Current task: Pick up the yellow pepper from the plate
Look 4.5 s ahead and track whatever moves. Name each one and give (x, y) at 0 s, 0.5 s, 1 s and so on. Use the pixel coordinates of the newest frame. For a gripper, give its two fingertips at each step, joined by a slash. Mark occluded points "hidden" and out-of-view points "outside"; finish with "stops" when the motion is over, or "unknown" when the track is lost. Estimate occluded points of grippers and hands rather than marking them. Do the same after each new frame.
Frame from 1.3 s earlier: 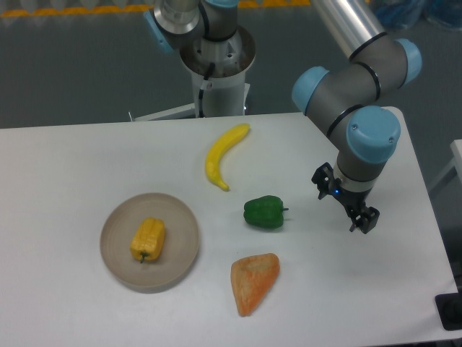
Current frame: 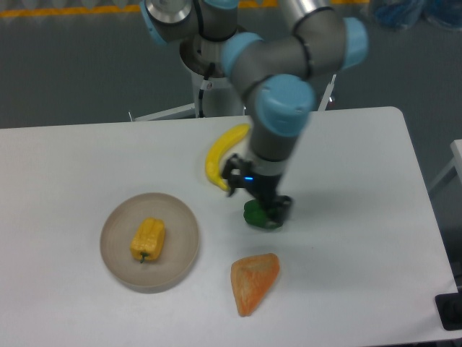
yellow pepper: (148, 239) (148, 239) (148, 239) (148, 239) (148, 239) (148, 239) (148, 240) (150, 241) (195, 234) (246, 225)
gripper: (263, 225)/(229, 197) (159, 232)/(126, 207) (161, 234)/(126, 215) (164, 230)/(129, 213) (172, 238)/(135, 227) (173, 242)/(137, 231) (166, 245)/(130, 233) (149, 246)/(148, 245) (189, 243)/(189, 243) (293, 223)/(293, 223)

